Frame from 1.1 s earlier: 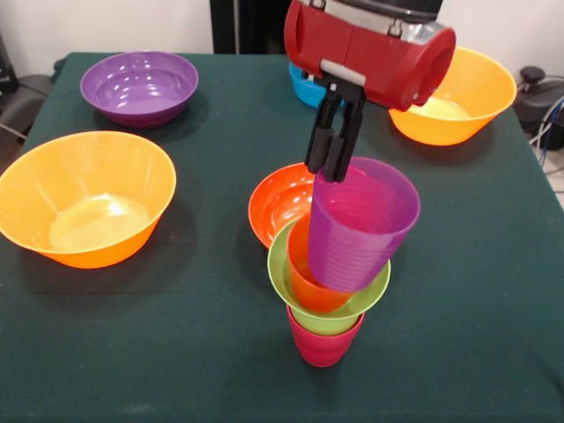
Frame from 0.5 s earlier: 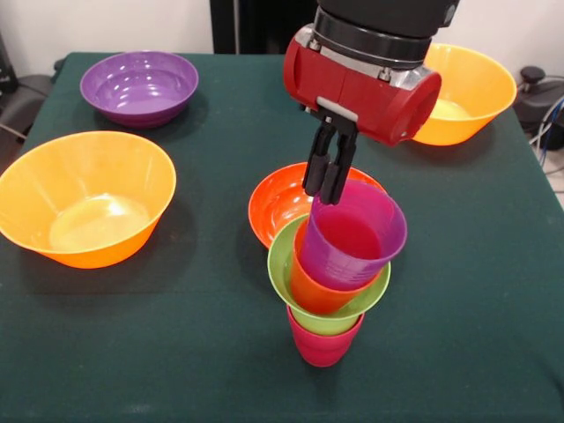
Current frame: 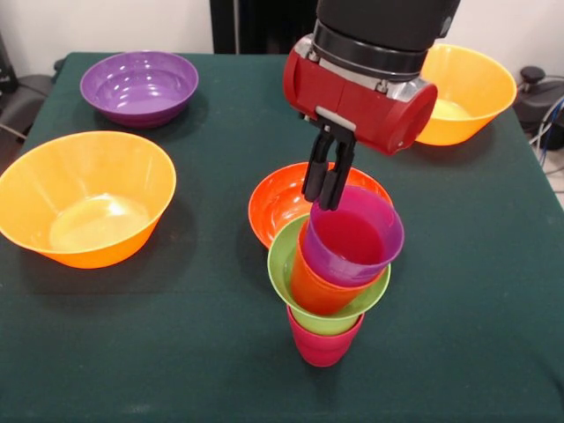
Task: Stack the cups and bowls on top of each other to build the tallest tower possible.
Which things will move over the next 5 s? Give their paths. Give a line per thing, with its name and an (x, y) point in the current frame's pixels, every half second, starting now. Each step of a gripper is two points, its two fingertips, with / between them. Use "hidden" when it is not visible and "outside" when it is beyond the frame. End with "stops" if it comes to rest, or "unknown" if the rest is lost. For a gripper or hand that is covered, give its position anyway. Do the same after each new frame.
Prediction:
translucent purple cup: (349, 243) (335, 246) (330, 248) stops
gripper: (321, 205)/(321, 205) (335, 221)/(305, 202) (337, 224)/(298, 200) (336, 224)/(298, 200) (329, 204)/(289, 180) (318, 156)/(275, 133) (301, 101)/(257, 80) (288, 59)/(249, 40) (290, 42)/(255, 24) (293, 48)/(259, 30) (296, 66)/(263, 49)

